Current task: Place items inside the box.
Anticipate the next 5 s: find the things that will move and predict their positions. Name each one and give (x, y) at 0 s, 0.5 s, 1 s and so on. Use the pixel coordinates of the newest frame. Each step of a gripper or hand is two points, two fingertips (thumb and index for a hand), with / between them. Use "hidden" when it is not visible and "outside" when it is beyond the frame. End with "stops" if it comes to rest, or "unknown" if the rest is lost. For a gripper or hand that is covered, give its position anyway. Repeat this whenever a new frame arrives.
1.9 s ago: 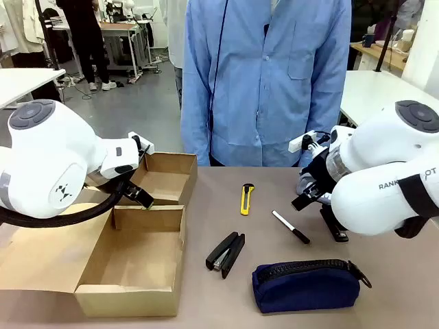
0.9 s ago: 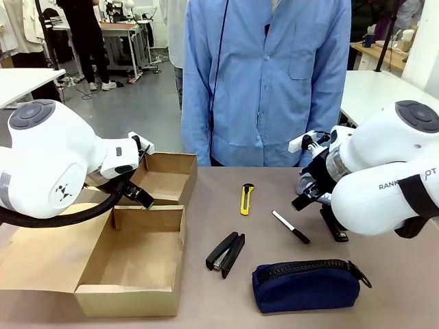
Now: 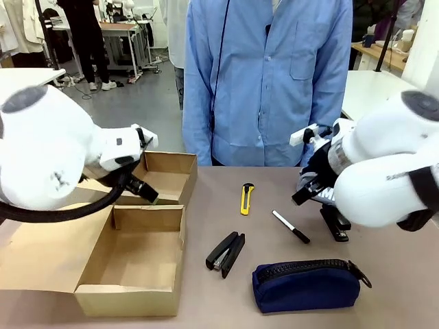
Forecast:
black stapler: (335, 222) (335, 222) (335, 222) (335, 222) (335, 222) (335, 222) (335, 222) (329, 203) (265, 151) (223, 156) (189, 177)
hand on the left: outside outside outside outside outside outside outside (211, 164)/(206, 170) (243, 145)/(236, 155) (225, 155)/(216, 166) (194, 173)/(182, 185)
hand on the right: outside outside outside outside outside (295, 158)/(298, 167) (318, 203)/(346, 217) (323, 200)/(348, 212) (262, 142)/(273, 160) outside outside
robot's left gripper: (154, 195)/(131, 180) (88, 147)/(71, 147) outside outside outside stops
robot's right gripper: (317, 185)/(294, 199) (376, 157)/(350, 148) outside outside outside outside outside outside outside outside (393, 184)/(375, 152)

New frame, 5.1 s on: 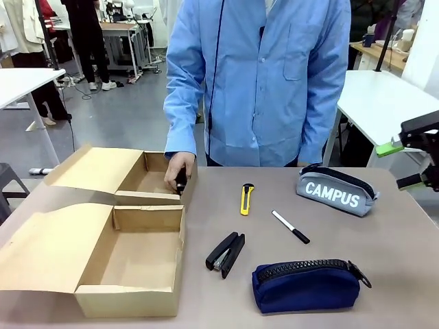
yellow utility knife: (246, 199) (246, 199) (246, 199) (246, 199) hidden hidden hidden hidden hidden hidden (186, 164)
hand on the left: (188, 177)/(176, 188) (190, 164)/(174, 175) (205, 143)/(202, 149) outside outside outside outside (227, 151)/(224, 159) outside outside (194, 152)/(190, 164)
robot's right gripper: (394, 184)/(375, 152) (361, 204)/(335, 172) (265, 248)/(230, 217) (251, 257)/(216, 229) (239, 262)/(205, 240) (240, 266)/(210, 248) (234, 259)/(210, 244) (225, 256)/(220, 253) (229, 257)/(216, 249) (229, 261)/(215, 253) (229, 261)/(216, 253)

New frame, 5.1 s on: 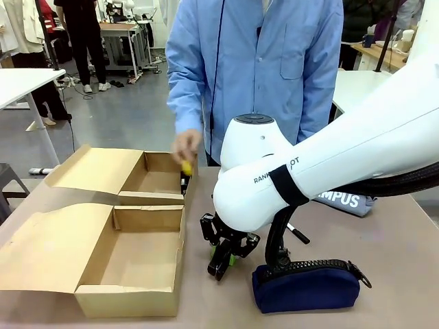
black and silver stapler: (222, 258) (217, 249) (160, 247) (144, 254) (151, 263) (157, 270) stops
yellow utility knife: (186, 164) (147, 185) (147, 185) hidden hidden hidden hidden (147, 185) stops
hand on the left: (194, 152)/(190, 164) (168, 175)/(150, 185) outside outside outside outside outside outside outside outside (254, 162)/(258, 172)
robot's right gripper: (229, 261)/(216, 253) (225, 253)/(210, 246) (176, 247)/(154, 241) (153, 254)/(133, 252) (160, 250)/(137, 247) (168, 247)/(135, 243) (172, 244)/(131, 240) (211, 221)/(166, 207) (276, 210)/(238, 180) (343, 172)/(316, 129) outside

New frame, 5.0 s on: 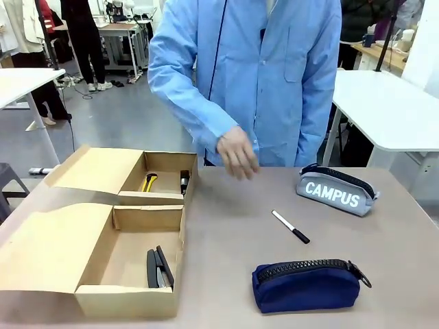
navy blue pencil case: (307, 286) (307, 286) (257, 232) (208, 179) (169, 143) (168, 173) (166, 177) stops
hand on the left: (254, 162)/(258, 172) (311, 239)/(329, 258) (256, 200)/(265, 216) (201, 160)/(201, 173) (158, 136)/(150, 146) (161, 171)/(151, 179) (199, 146)/(196, 153) outside outside outside outside
robot's right gripper: outside outside outside outside outside outside outside outside outside (413, 179)/(407, 172) (379, 163)/(368, 162)

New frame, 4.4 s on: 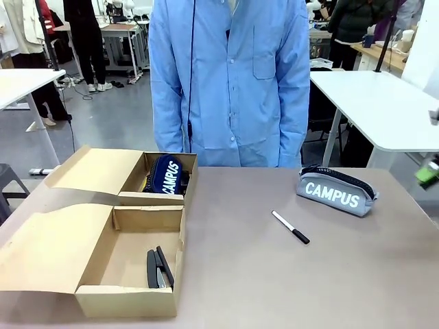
white marker with black cap: (291, 227) (291, 227) (291, 227) (291, 227) (276, 217) (216, 172) hidden hidden hidden hidden hidden
hand on the left: outside outside (230, 153)/(230, 160) (277, 204)/(274, 214) (287, 219)/(281, 228) (223, 171)/(217, 181) (190, 153)/(181, 164) (178, 155)/(164, 167) (165, 157)/(147, 170) (184, 158)/(173, 168) (207, 159)/(205, 165)
robot's right gripper: (422, 190)/(417, 179) (384, 163)/(372, 162) (379, 163)/(367, 163) (351, 167)/(338, 172) (394, 158)/(391, 152) (400, 166)/(402, 152) (371, 154)/(363, 150) (345, 170)/(335, 176) (337, 185)/(328, 193) (336, 189)/(330, 194) (334, 191)/(333, 193)

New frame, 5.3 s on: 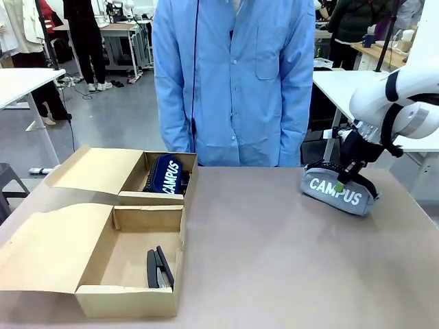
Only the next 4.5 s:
gray CAMPUS pencil case: (339, 188) (377, 205) (328, 212) (279, 220) (254, 225) (264, 227) (275, 209) (278, 198) (278, 198) (282, 198)
cardboard box with hinged lid: (132, 176) (132, 176) (132, 176) (132, 176) (132, 174) (133, 169) (144, 164) (156, 168) (157, 175) (157, 178)
hand on the left: outside outside outside outside outside outside (131, 101)/(136, 122) (171, 117)/(160, 126) (192, 140)/(184, 143) (197, 149)/(191, 152)
hand on the right: outside outside outside outside (223, 148)/(224, 160) (149, 152)/(144, 174) (124, 134)/(102, 164) (158, 144)/(143, 173) (178, 166)/(176, 187) (181, 176)/(184, 192)
robot's right gripper: (336, 190)/(336, 190) (370, 207)/(369, 206) (368, 210)/(367, 210) (297, 206)/(295, 205) (228, 241)/(225, 241) (234, 244)/(232, 244) (269, 209)/(267, 207) (270, 196)/(269, 194) (270, 197)/(269, 195) (274, 197)/(272, 195)

